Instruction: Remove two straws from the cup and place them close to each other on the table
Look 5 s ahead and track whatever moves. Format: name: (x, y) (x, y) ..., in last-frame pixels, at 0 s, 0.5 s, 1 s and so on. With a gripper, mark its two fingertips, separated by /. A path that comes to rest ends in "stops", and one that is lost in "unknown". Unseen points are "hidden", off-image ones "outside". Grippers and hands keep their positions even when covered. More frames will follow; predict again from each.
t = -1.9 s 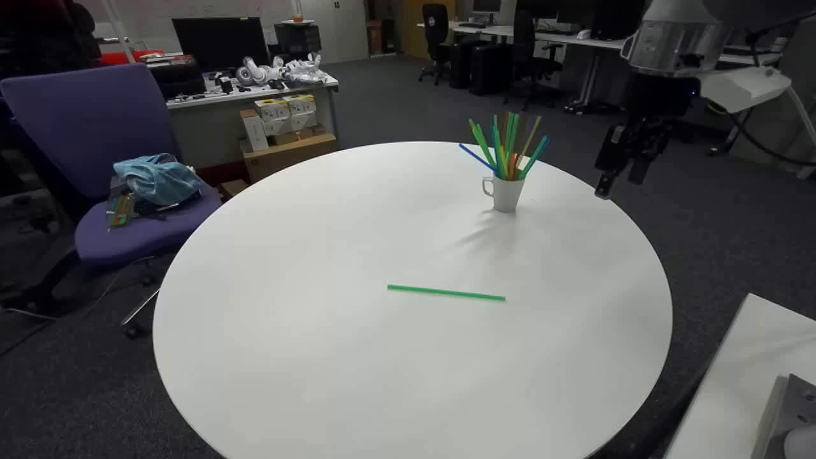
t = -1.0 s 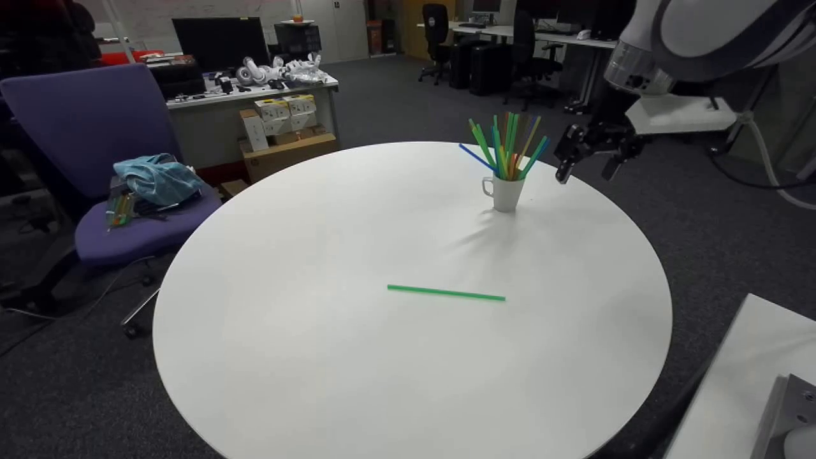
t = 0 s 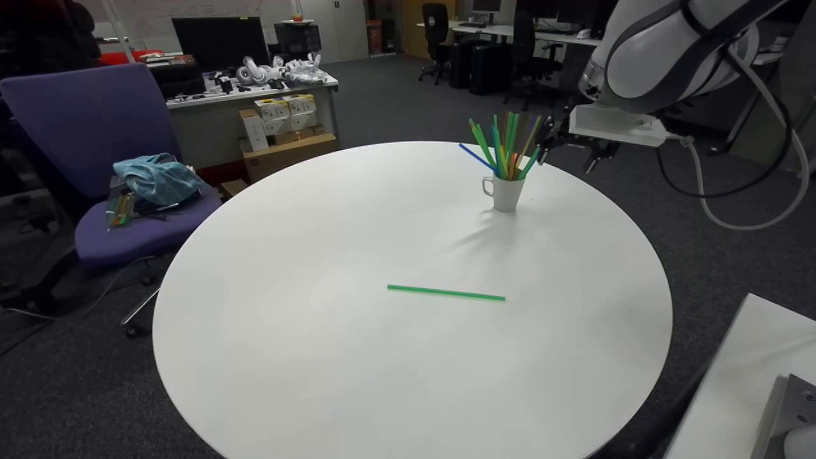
green straw: (523, 172) (523, 172) (523, 172) (523, 172) (522, 173) (521, 168) (519, 151) (513, 124) (508, 105) (509, 149) (499, 216)
blue straw: (490, 166) (490, 166) (490, 166) (490, 166) (490, 167) (490, 167) (489, 170) (486, 183) (483, 194) stops
gripper: (582, 170)/(541, 163) (577, 169)/(536, 158) (562, 164)/(526, 148) (556, 162)/(530, 150) (542, 159)/(536, 156) (537, 155)/(537, 155) (535, 135)/(534, 135) (525, 113)/(525, 113) (537, 65)/(536, 65) (538, 102)/(538, 101) (523, 182)/(522, 182)

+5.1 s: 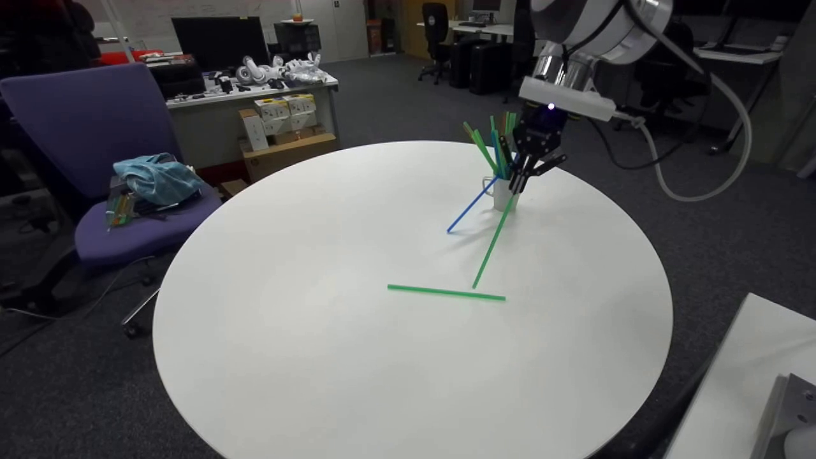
green straw: (496, 235) (467, 235) (460, 235) (461, 244) (468, 259) stops
gripper: (515, 195)/(514, 195) (483, 203)/(482, 202) (491, 213)/(478, 208) (509, 214)/(474, 203) (551, 195)/(511, 197) (558, 183)/(517, 184) (551, 187)/(509, 186) (535, 190)/(496, 180) (509, 202)/(478, 182) (490, 219)/(464, 197) (482, 222)/(458, 201)

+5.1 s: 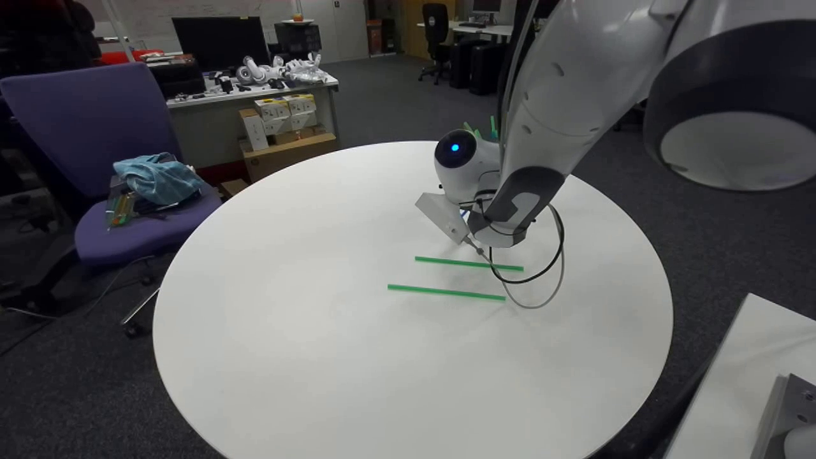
blue straw: (482, 195) (482, 195) (482, 199) (479, 205) (477, 212) (490, 228) (493, 231) (494, 242) (492, 254) stops
gripper: (482, 221)/(458, 200) (481, 213)/(465, 199) (471, 211)/(469, 210) (459, 212)/(458, 212) (463, 219)/(463, 219) (474, 242)/(474, 242) (479, 234)/(479, 234) (478, 243)/(478, 235) (481, 251)/(478, 228) (491, 264)/(483, 239) (499, 267)/(490, 243)

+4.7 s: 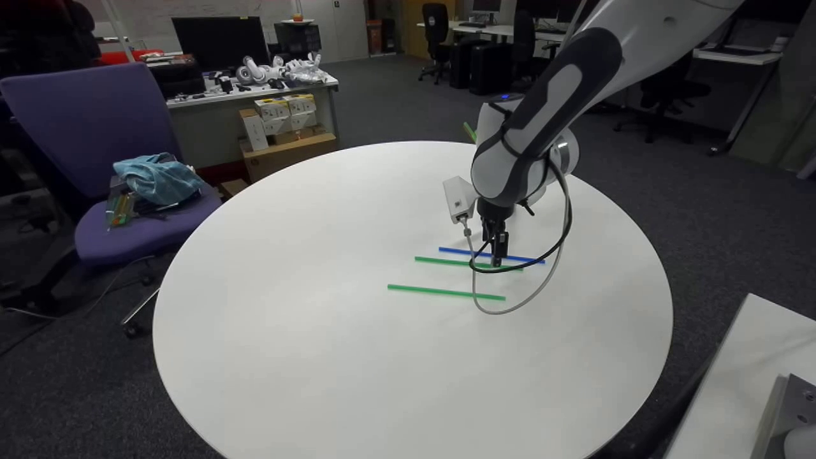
gripper: (495, 265)/(487, 241) (501, 268)/(491, 245) (505, 278)/(495, 255) (506, 284)/(493, 262) (506, 287)/(490, 267) (503, 288)/(485, 269) (506, 287)/(487, 268) (503, 274)/(485, 255) (498, 279)/(486, 257) (495, 270)/(490, 245) (500, 290)/(490, 268)

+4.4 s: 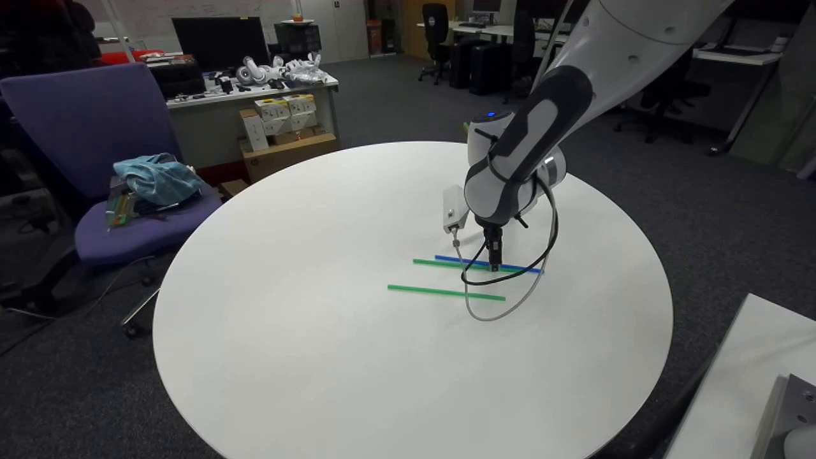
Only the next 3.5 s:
green straw: (468, 265) (467, 268) (466, 271) (465, 275) (465, 283) (464, 291) stops
blue straw: (490, 264) (488, 267) (486, 271) (484, 275) (480, 282) (477, 288) stops
gripper: (494, 269)/(490, 244) (499, 288)/(490, 265) (501, 290)/(490, 269) (495, 294)/(483, 273) (485, 302)/(471, 280) (486, 307)/(472, 285) (481, 273)/(464, 251) (477, 210)/(457, 191)

